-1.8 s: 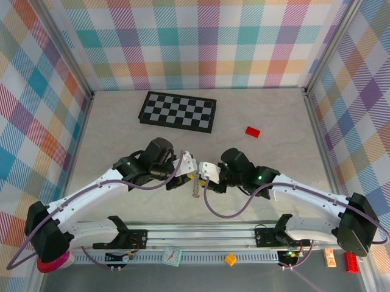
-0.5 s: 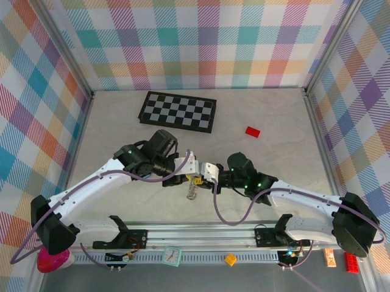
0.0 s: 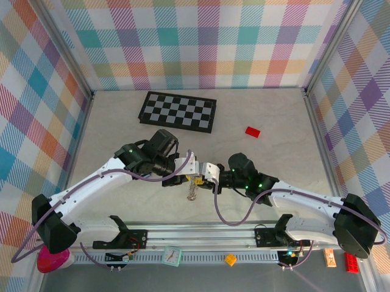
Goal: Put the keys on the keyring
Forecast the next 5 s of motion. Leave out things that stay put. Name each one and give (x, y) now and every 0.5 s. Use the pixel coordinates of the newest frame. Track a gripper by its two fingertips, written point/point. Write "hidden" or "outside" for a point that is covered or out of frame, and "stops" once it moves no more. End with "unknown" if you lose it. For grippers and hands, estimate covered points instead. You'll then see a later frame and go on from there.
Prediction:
metal keyring disc with small rings: (193, 187) (193, 187) (194, 187) (195, 187) (195, 186) (196, 186) (197, 187) (196, 187) (195, 187) (192, 183) (172, 168)
robot's left gripper: (190, 178)/(190, 178) (191, 173)/(191, 178) (188, 170)/(190, 177) (191, 174)/(192, 179) (194, 181)/(194, 181) (194, 180)/(194, 180) (193, 181)/(193, 181) (193, 181)/(193, 181) (195, 180)/(195, 180) (194, 179)/(194, 179) (184, 165)/(184, 165)
robot's right gripper: (194, 180)/(194, 176) (194, 179)/(194, 179) (197, 179)/(197, 179) (196, 181)/(196, 181) (196, 181)/(196, 181) (199, 181)/(200, 173) (198, 183)/(198, 178) (197, 181)/(197, 181) (196, 182)/(196, 182) (200, 183)/(201, 178) (202, 172)/(206, 162)

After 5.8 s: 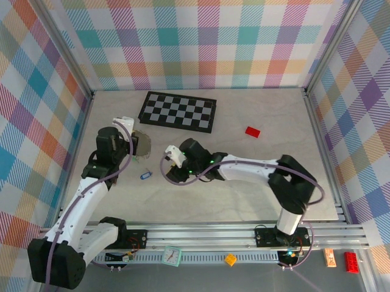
metal keyring disc with small rings: (141, 144) (136, 142) (132, 140) (134, 141) (137, 141) (159, 151) (171, 163) (175, 164) stops
key with green tag: (136, 159) hidden hidden (127, 159) hidden (162, 159) (166, 166) (167, 169) stops
key with blue tag: (146, 175) (146, 175) (146, 175) (147, 176) (165, 182) (197, 190) (208, 188) stops
robot's left gripper: (130, 131)/(130, 131) (120, 126)/(120, 126) (122, 128)/(122, 128) (122, 129)/(122, 129) (130, 129)/(130, 129) (155, 139)/(155, 139) (170, 153)/(170, 153) stops
robot's right gripper: (167, 175)/(171, 169) (150, 175)/(155, 169) (147, 178)/(152, 172) (150, 174)/(150, 174) (168, 180)/(168, 180) (204, 188)/(204, 188) (213, 185)/(214, 184) (214, 186)/(219, 183) (214, 187)/(220, 184) (214, 187)/(217, 185) (214, 187)/(216, 186)

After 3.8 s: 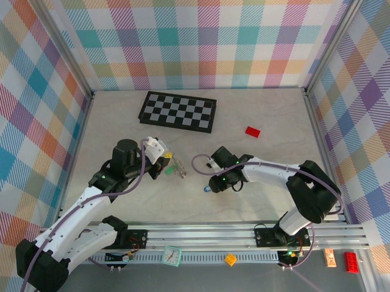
metal keyring disc with small rings: (177, 165) (177, 166) (176, 166) (175, 166) (175, 166) (176, 167) (180, 172) (186, 179) (192, 182) stops
key with green tag: (170, 170) (169, 170) (168, 170) (166, 170) (166, 170) (167, 170) (173, 172) (181, 174) (187, 178) stops
key with blue tag: (210, 188) (210, 188) (210, 188) (210, 188) (210, 188) (213, 185) (209, 178) (200, 174) (196, 174) stops
robot's left gripper: (171, 155)/(171, 155) (171, 155)/(171, 155) (171, 155)/(171, 155) (171, 156)/(171, 156) (171, 156)/(171, 156) (171, 157)/(171, 157) (177, 162)/(177, 162) (183, 169)/(183, 169) (189, 173)/(189, 173) stops
robot's right gripper: (214, 187)/(219, 184) (214, 187)/(218, 185) (214, 186)/(216, 185) (214, 187)/(215, 186) (214, 186)/(215, 186) (215, 186)/(215, 185) (209, 173)/(209, 173) (200, 172)/(200, 172) (195, 172)/(195, 172) stops

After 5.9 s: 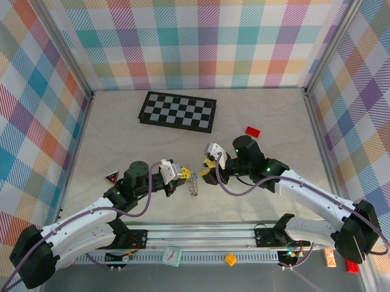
robot's right gripper: (200, 175)/(203, 166) (195, 169)/(198, 165) (197, 170)/(200, 169) (197, 170)/(197, 170) (196, 172)/(196, 172) (200, 174)/(203, 167) (197, 174)/(198, 169) (196, 175)/(196, 174) (198, 176)/(198, 176) (198, 175)/(198, 175) (195, 178)/(195, 178)

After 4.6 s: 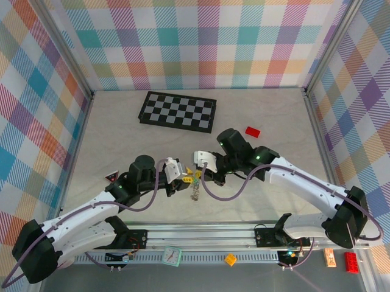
robot's right gripper: (196, 176)/(196, 176) (195, 178)/(195, 178) (199, 177)/(202, 170) (198, 176)/(200, 173) (197, 175)/(199, 174) (198, 173)/(198, 173) (200, 175)/(203, 170) (199, 177)/(200, 170) (198, 177)/(198, 175) stops

